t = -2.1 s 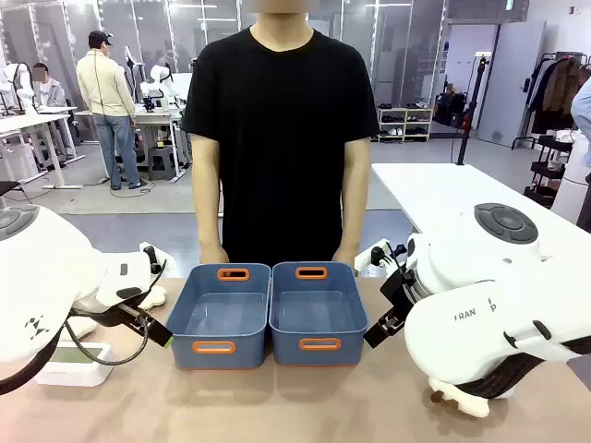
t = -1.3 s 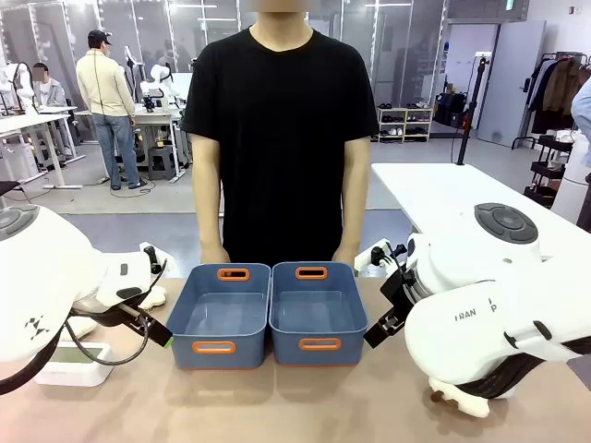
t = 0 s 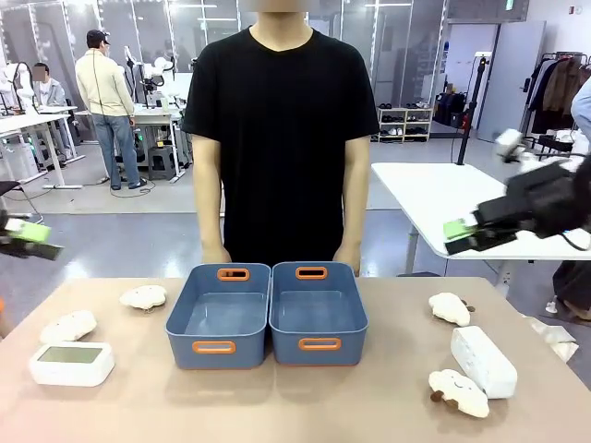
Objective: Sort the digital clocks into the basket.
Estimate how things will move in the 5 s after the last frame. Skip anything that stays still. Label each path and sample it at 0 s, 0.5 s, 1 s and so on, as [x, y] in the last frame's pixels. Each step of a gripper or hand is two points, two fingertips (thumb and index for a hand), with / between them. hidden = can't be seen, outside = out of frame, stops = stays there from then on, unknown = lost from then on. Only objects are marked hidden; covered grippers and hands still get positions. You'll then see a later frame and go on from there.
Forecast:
white cloud plush toy: [451, 309] [451, 309] [451, 309] [451, 309] [443, 304] [410, 268] [341, 245] [247, 289] [234, 305] [238, 311] [238, 311]
hand on the left: [228, 271]/[220, 281] [230, 271]/[222, 281] [238, 268]/[231, 277] [247, 266]/[240, 274] [255, 263]/[249, 271] [258, 262]/[251, 270] [248, 263]/[241, 271] [230, 263]/[223, 271] [224, 273]/[217, 281] [229, 276]/[222, 285] [248, 266]/[241, 274]
hand on the right: [337, 266]/[346, 276] [338, 266]/[348, 276] [376, 277]/[392, 287] [413, 289]/[436, 299] [427, 294]/[450, 305] [395, 263]/[413, 279] [329, 238]/[348, 257] [236, 286]/[250, 300] [292, 274]/[302, 282] [359, 263]/[366, 267] [383, 275]/[393, 277]
robot's left gripper: [41, 238]/[55, 254] outside outside outside outside outside outside outside outside outside [18, 348]/[40, 307]
robot's right gripper: [451, 252]/[450, 233] outside outside stops

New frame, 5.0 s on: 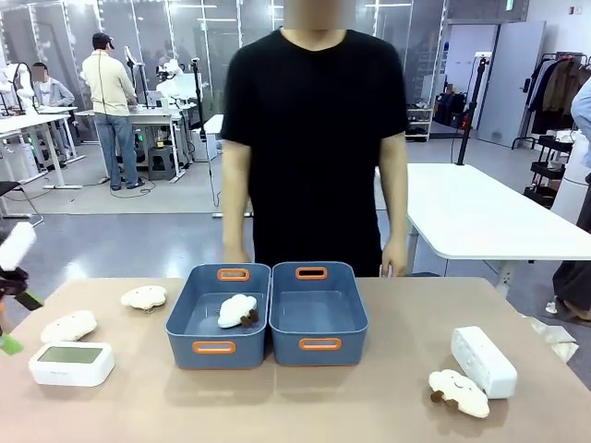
white cloud plush toy: [144, 297] [144, 297] [144, 297] [146, 296] [159, 289] [174, 271] [192, 234] [226, 322] [225, 331] stops
hand on the left: [248, 266]/[241, 274] [264, 261]/[256, 265] [224, 262]/[214, 266] [163, 275]/[144, 286] [173, 282]/[159, 291] [186, 271]/[177, 281] [204, 233]/[197, 246] [249, 308]/[233, 330] [262, 273]/[249, 287] [278, 236]/[276, 244] [251, 261]/[242, 263]
hand on the right: [383, 275]/[393, 277] [387, 275]/[397, 281] [370, 273]/[380, 280] [336, 266]/[346, 276] [331, 265]/[340, 275] [335, 266]/[343, 274] [353, 270]/[359, 275] [358, 269]/[360, 275] [368, 268]/[370, 275] [377, 274]/[385, 279] [388, 274]/[396, 278]
robot's left gripper: [18, 348]/[40, 307] [22, 353]/[53, 311] [37, 363]/[66, 324] [66, 366]/[90, 331] [66, 362]/[90, 327] [66, 362]/[90, 327] [66, 362]/[90, 327] [48, 366]/[78, 334] [62, 372]/[89, 339] [61, 383]/[87, 350] [69, 381]/[79, 368]

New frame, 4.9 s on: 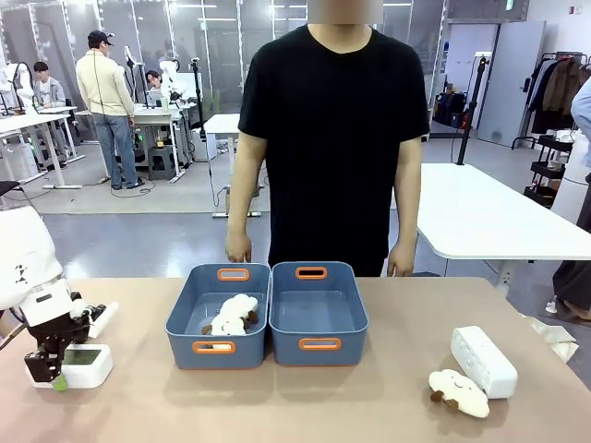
white digital clock: [70, 365] [108, 329] [145, 293] [201, 264] [305, 272] [309, 311] [313, 324] stops
white cloud plush toy: [459, 393] [459, 393] [459, 393] [459, 393] [459, 393] [459, 393] [459, 393] [451, 384] [412, 336] [377, 274] [275, 271]
hand on the left: [249, 260]/[241, 262] [256, 262]/[248, 266] [262, 264]/[254, 271] [269, 265]/[262, 273] [279, 261]/[272, 268] outside outside [233, 257]/[229, 262] [223, 262]/[214, 268] [213, 269]/[205, 277] [203, 272]/[195, 281]
hand on the right: [390, 274]/[398, 278] [383, 273]/[390, 277] [376, 271]/[383, 276] [375, 271]/[382, 277] [394, 270]/[400, 275] [395, 261]/[395, 272] [410, 314]/[432, 336] [408, 368]/[443, 391] [390, 338]/[415, 351] [364, 274]/[381, 281] [260, 270]/[274, 273]
robot's left gripper: [72, 379]/[78, 371] [63, 384]/[83, 358] [79, 305]/[93, 279] [218, 285]/[220, 262] [320, 290]/[314, 267] [316, 328]/[307, 302] [318, 317]/[308, 291] [268, 258]/[253, 247] [127, 227]/[123, 236] outside outside

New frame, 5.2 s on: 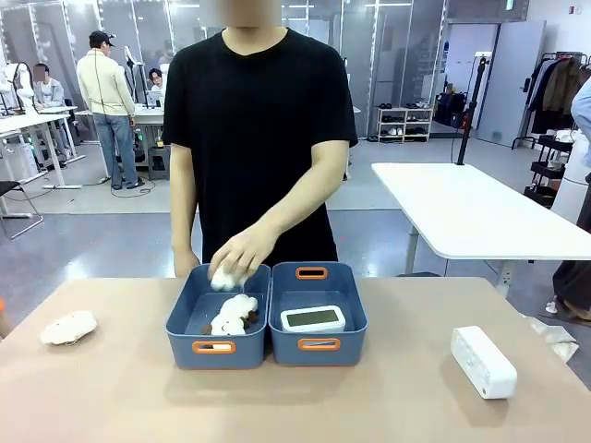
white digital clock: [484, 362] [484, 362] [484, 362] [484, 362] [484, 362] [484, 362] [484, 362] [476, 346] [457, 306] [416, 279] [341, 273]
white cloud plush toy: [228, 276] [204, 302] stops
white cloud plush toy: [69, 328] [69, 328] [69, 328] [69, 328] [69, 328] [69, 328] [69, 328] [69, 328] [69, 328] [79, 322] [104, 309]
hand on the left: [199, 273]/[190, 281] [218, 266]/[210, 275] [262, 263]/[255, 273] [256, 271]/[249, 281] [242, 278]/[235, 288] [252, 271]/[244, 279] [230, 261]/[221, 269] [174, 271]/[152, 278] [136, 304]/[90, 314] [113, 323]/[66, 332] [110, 322]/[99, 324]
hand on the right: [211, 275]/[223, 277] [273, 236]/[273, 246] [365, 254]/[366, 259] [376, 261]/[378, 265] [370, 262]/[372, 266] [378, 268]/[384, 272] [387, 275]/[396, 280] [370, 274]/[380, 280] [345, 268]/[354, 277] [332, 264]/[340, 275] [338, 265]/[346, 275]
robot's right gripper: outside outside [575, 317]/[535, 316] [540, 322]/[500, 326] [528, 338]/[492, 346] [500, 355]/[465, 363] [504, 366]/[468, 374] [496, 375]/[471, 381] [485, 351]/[466, 355] [413, 281]/[398, 280] [345, 289]/[328, 283]

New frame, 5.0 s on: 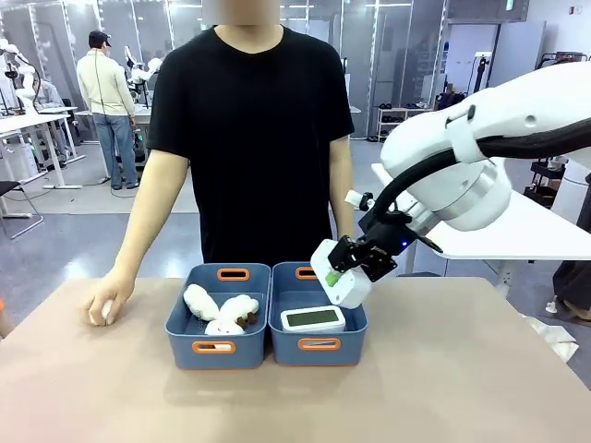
white digital clock: [341, 273] [380, 243] [463, 215] [552, 212] [411, 234] [338, 276] [325, 290] [325, 294] [324, 298] stops
white cloud plush toy: [104, 309] [145, 261] [243, 322] stops
hand on the left: [110, 322]/[99, 324] [153, 273]/[140, 276] [260, 256]/[234, 283] [235, 243]/[225, 258] [235, 262]/[227, 269] [257, 276]/[250, 284] [242, 279]/[234, 289] [243, 275]/[235, 284] [251, 270]/[242, 278] [258, 264]/[250, 272] [223, 268]/[216, 274]
hand on the right: [338, 265]/[346, 275] [346, 267]/[356, 276] [359, 273]/[366, 277] [380, 272]/[384, 276] [376, 272]/[381, 276] outside outside outside outside [383, 271]/[390, 276] [340, 269]/[348, 276]
robot's right gripper: [345, 289]/[328, 283] [385, 257]/[370, 247] [447, 229]/[436, 215] [536, 231]/[530, 213] [405, 253]/[394, 240] [339, 290]/[322, 282] [327, 308]/[310, 302] [340, 310]/[311, 299] [344, 305]/[312, 292] stops

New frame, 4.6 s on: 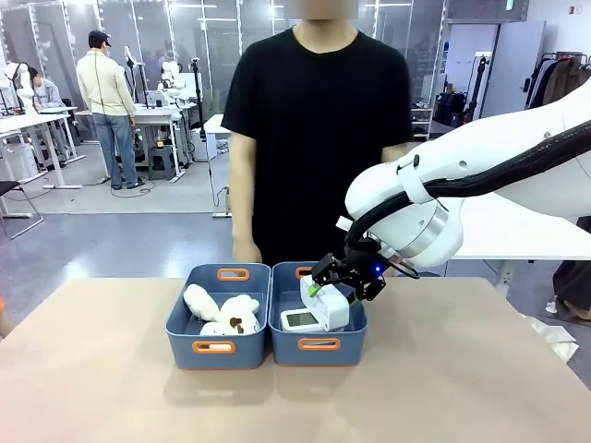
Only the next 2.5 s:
hand on the left: [260, 263]/[251, 270] [214, 269]/[207, 274] [196, 271]/[189, 277] [215, 267]/[206, 276] stops
hand on the right: [383, 271]/[390, 276] [330, 268]/[337, 276] [305, 267]/[313, 276] [321, 267]/[329, 276] [328, 267]/[338, 277] [336, 268]/[346, 278]
robot's right gripper: [343, 306]/[311, 294] [343, 306]/[311, 294] [369, 282]/[337, 264] [458, 286]/[443, 249] [543, 304]/[562, 260] [547, 317]/[570, 274]

